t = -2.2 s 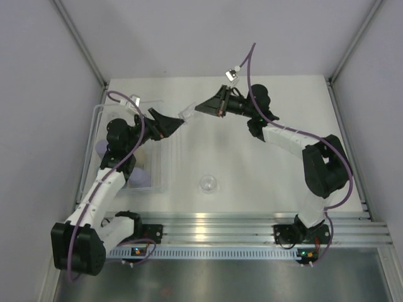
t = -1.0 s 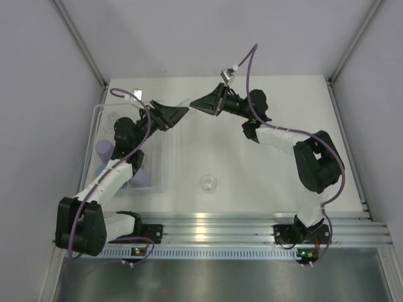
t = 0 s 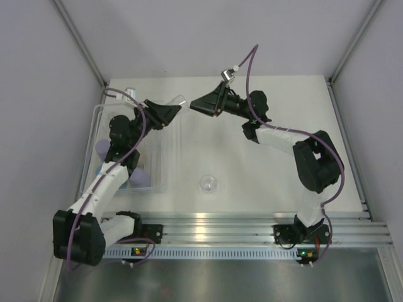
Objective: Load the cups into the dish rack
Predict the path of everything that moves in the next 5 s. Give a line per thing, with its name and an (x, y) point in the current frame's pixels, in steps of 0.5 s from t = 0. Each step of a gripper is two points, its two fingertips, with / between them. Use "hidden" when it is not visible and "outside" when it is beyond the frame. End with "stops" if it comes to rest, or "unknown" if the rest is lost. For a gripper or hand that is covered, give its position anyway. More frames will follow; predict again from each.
clear plastic cup: (178, 105) (132, 91) (126, 108) (129, 109) (132, 114) (132, 115) (132, 115) (132, 115) hidden hidden hidden
clear plastic cup: (208, 184) (208, 184) (208, 184) (208, 184) (208, 184) (208, 184) (208, 184) (208, 184) (208, 184) (210, 185) (213, 176)
robot's left gripper: (173, 108)/(179, 105) (124, 92)/(137, 87) (124, 114)/(137, 109) (124, 112)/(136, 108) (126, 120)/(138, 116) (126, 123)/(138, 120) (125, 124)/(141, 120) (116, 116)/(134, 111) (130, 125)/(147, 118) (134, 129)/(151, 123) (133, 130)/(151, 123)
robot's right gripper: (190, 103)/(190, 106) (196, 110)/(200, 111) (199, 117)/(203, 118) (199, 120)/(204, 120) (199, 120)/(203, 120) (200, 121)/(204, 121) (200, 121)/(204, 121) (205, 131)/(212, 129) (209, 167)/(217, 161) (210, 183)/(218, 175) (214, 180)/(215, 180)

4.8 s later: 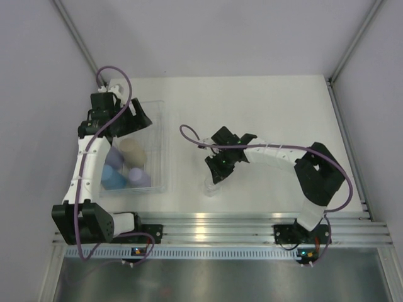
clear plastic cup: (212, 186) (214, 165) (203, 130) (194, 113) (194, 109) (194, 108) (193, 109) (193, 109) (194, 109) (194, 109) (191, 112)
robot's left gripper: (134, 129)/(151, 122) (132, 125)/(151, 118) (168, 124)/(175, 117) (185, 114)/(191, 110) (185, 110)/(191, 106) (185, 109)/(191, 105) (184, 110)/(192, 106) (180, 116)/(191, 110) (189, 113)/(197, 108) (194, 112)/(199, 108) (194, 113)/(198, 110)
robot's right gripper: (214, 182)/(215, 181) (217, 168)/(218, 168) (204, 129)/(204, 129) (196, 116)/(196, 116) (196, 112)/(196, 112) (196, 111)/(196, 111) (196, 112)/(196, 112) stops

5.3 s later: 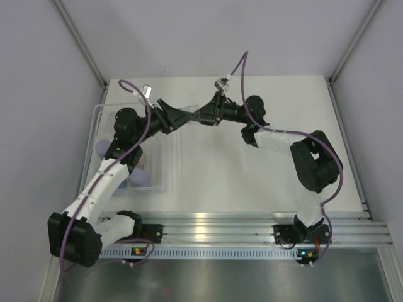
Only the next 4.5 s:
clear plastic cup: (188, 114) (143, 91) (146, 77) hidden (150, 111) stops
robot's left gripper: (186, 116)/(192, 113) (138, 95)/(146, 88) (139, 82)/(153, 77) (145, 106)/(159, 104) (145, 114)/(159, 112) (145, 120)/(158, 118) (142, 123)/(160, 119) (142, 119)/(162, 115) (137, 110)/(158, 105) (105, 100)/(126, 90)
robot's right gripper: (191, 116)/(190, 118) (196, 123)/(197, 126) (200, 127)/(202, 128) (204, 134)/(206, 135) (204, 134)/(206, 135) (205, 134)/(207, 135) (205, 135)/(207, 136) (204, 133)/(207, 135) (206, 130)/(209, 131) (234, 112)/(246, 113)

